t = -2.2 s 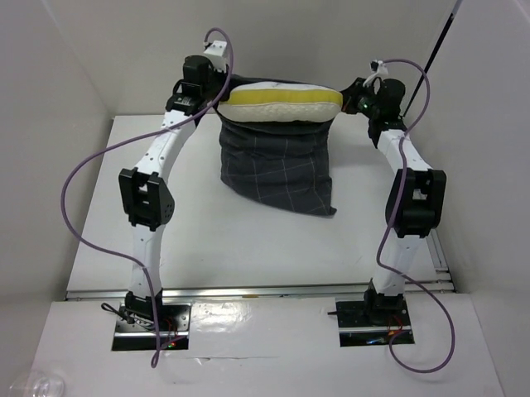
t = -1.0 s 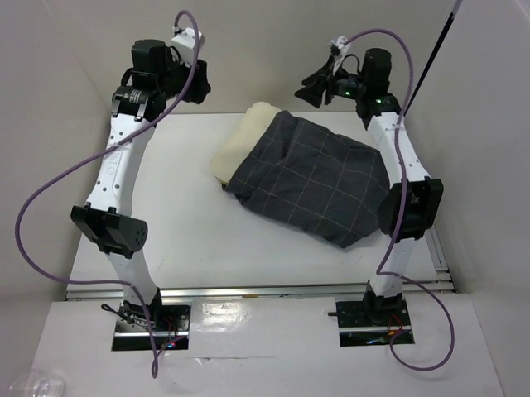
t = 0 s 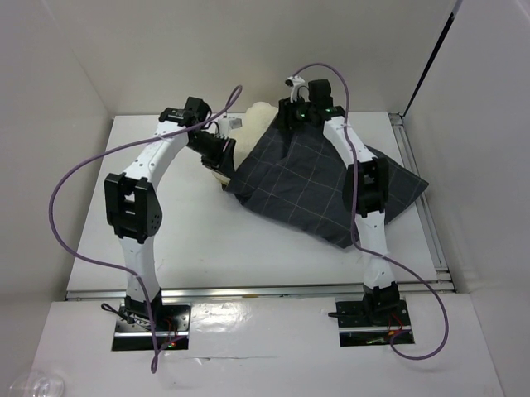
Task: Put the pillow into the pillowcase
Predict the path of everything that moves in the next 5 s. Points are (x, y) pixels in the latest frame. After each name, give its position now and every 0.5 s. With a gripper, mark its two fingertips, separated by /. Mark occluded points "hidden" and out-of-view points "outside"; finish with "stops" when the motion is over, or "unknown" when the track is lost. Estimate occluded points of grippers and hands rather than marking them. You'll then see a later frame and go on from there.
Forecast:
cream pillow with yellow band: (300, 167) (300, 167) (300, 167) (300, 167) (294, 164) (278, 162) (276, 161) (280, 165) (287, 172) stops
dark grey checked pillowcase: (319, 180) (319, 180) (319, 180) (319, 180) (308, 173) (288, 172) (286, 172) (290, 177) (297, 187) stops
robot's left gripper: (228, 175)/(235, 178) (225, 164)/(236, 169) (232, 166)/(241, 170) (244, 169)/(245, 169) (205, 140)/(205, 140) (197, 130)/(200, 131) (195, 144)/(207, 146) (187, 131)/(202, 133) (188, 110)/(202, 113) (211, 126)/(217, 128) (224, 141)/(225, 142)
robot's right gripper: (272, 126)/(281, 121) (266, 127)/(276, 122) (266, 128)/(276, 122) (266, 128)/(277, 122) (260, 131)/(271, 123) (238, 130)/(246, 116) (235, 113)/(248, 98) (247, 131)/(257, 122) (278, 159)/(287, 151) (278, 127)/(293, 117) (308, 145)/(319, 139)

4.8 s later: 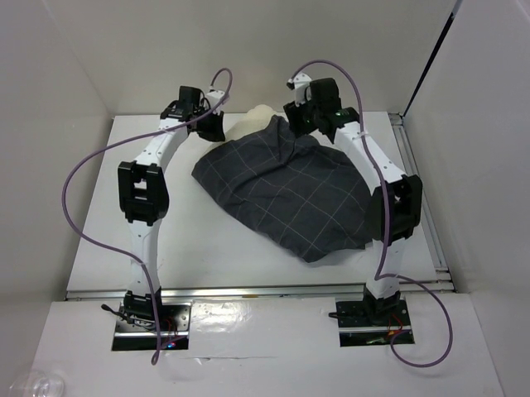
cream pillow with yellow band: (290, 175) (290, 175) (290, 175) (292, 175) (308, 173) (318, 173) (318, 173) (318, 173) (319, 173) (320, 171) hidden
dark grey checked pillowcase: (299, 189) (299, 189) (299, 189) (301, 188) (318, 179) (328, 174) (329, 174) (329, 174) (329, 174) (325, 174) (321, 172)
robot's left gripper: (222, 138)/(224, 138) (224, 144)/(225, 145) (214, 132)/(215, 133) (221, 140)/(222, 140) (232, 166)/(233, 167) (241, 169)/(243, 172) (220, 147)/(224, 150) (220, 146)/(224, 149) (235, 160)/(237, 160) (242, 158)/(243, 157) (249, 156)/(250, 155)
robot's right gripper: (291, 128)/(305, 120) (313, 154)/(321, 150) (316, 167)/(318, 165) (321, 173)/(323, 172) (327, 149)/(328, 148) (281, 122)/(293, 116) (254, 128)/(266, 122) (263, 128)/(263, 128) (259, 132)/(259, 132) (238, 134)/(238, 134) (226, 138)/(226, 138)

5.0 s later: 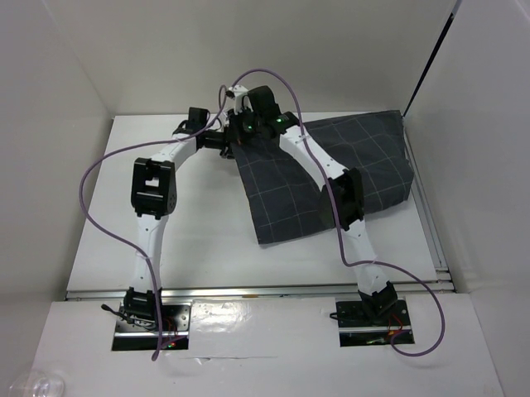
cream pillow with yellow band: hidden hidden hidden (320, 160) (320, 158) (320, 157) (320, 157) (320, 157) (318, 156) (296, 146) (273, 129)
dark grey checked pillowcase: (320, 172) (323, 165) (322, 163) (322, 160) (322, 158) (323, 157) (323, 157) (323, 157) (321, 156) (300, 150) (277, 137)
robot's left gripper: (251, 157)/(252, 155) (257, 171)/(260, 165) (196, 154)/(205, 149) (213, 185)/(220, 185) (249, 195)/(255, 197) (249, 197)/(256, 200) (239, 202)/(247, 206) (247, 199)/(254, 202) (254, 198)/(254, 198) (203, 122)/(203, 122) (190, 74)/(190, 74)
robot's right gripper: (225, 138)/(225, 138) (222, 138)/(222, 138) (236, 118)/(236, 118) (239, 99)/(239, 99) (242, 94)/(242, 94) (244, 93)/(244, 93) (246, 92)/(246, 92) (246, 92)/(246, 92) (247, 91)/(247, 91) (299, 46)/(299, 46) (335, 14)/(335, 14)

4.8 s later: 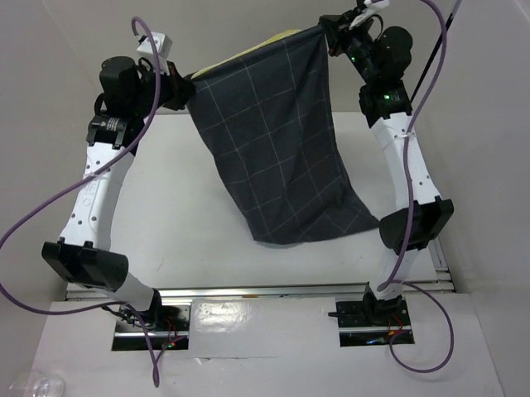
cream pillow with yellow band: (273, 136) (273, 115) (262, 122) (257, 137) (258, 147) (241, 145) (182, 133) hidden hidden hidden hidden
dark grey checked pillowcase: (277, 144) (276, 122) (265, 128) (261, 143) (262, 154) (243, 153) (182, 143) (206, 180) (238, 211) (250, 215) (251, 223)
robot's left gripper: (191, 85)/(191, 85) (200, 49)/(200, 49) (181, 43)/(181, 43) (173, 38)/(173, 38) (168, 51)/(168, 51) (174, 63)/(174, 63) (90, 39)/(90, 39) (176, 77)/(176, 77) (255, 111)/(255, 111) (243, 97)/(270, 110) (146, 65)/(189, 70)
robot's right gripper: (325, 14)/(325, 14) (375, 7)/(375, 7) (383, 34)/(383, 34) (398, 32)/(398, 32) (391, 47)/(391, 47) (342, 67)/(342, 67) (276, 105)/(276, 105) (300, 130)/(300, 130) (346, 158)/(346, 158) (343, 162)/(368, 152) (294, 153)/(294, 153)

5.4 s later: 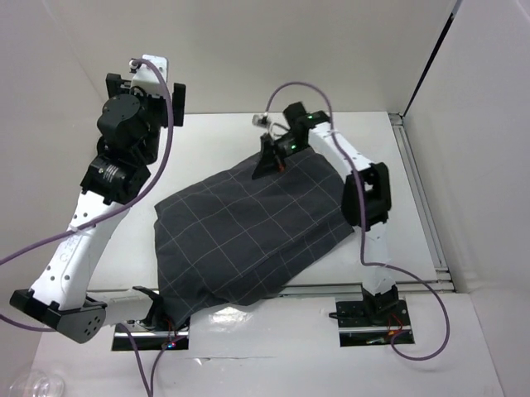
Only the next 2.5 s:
dark grey checked pillowcase: (251, 223) (258, 211) (274, 180) (280, 162) stops
robot's left gripper: (129, 87)/(171, 92) (115, 95)/(156, 99) (135, 102)/(173, 106) (176, 125)/(207, 133) (205, 138)/(230, 147) (216, 142)/(239, 152)
robot's right gripper: (251, 177)/(251, 177) (245, 229)/(245, 229) (267, 165)/(267, 165) (254, 163)/(264, 157) (299, 108)/(324, 95) (332, 150)/(357, 145)

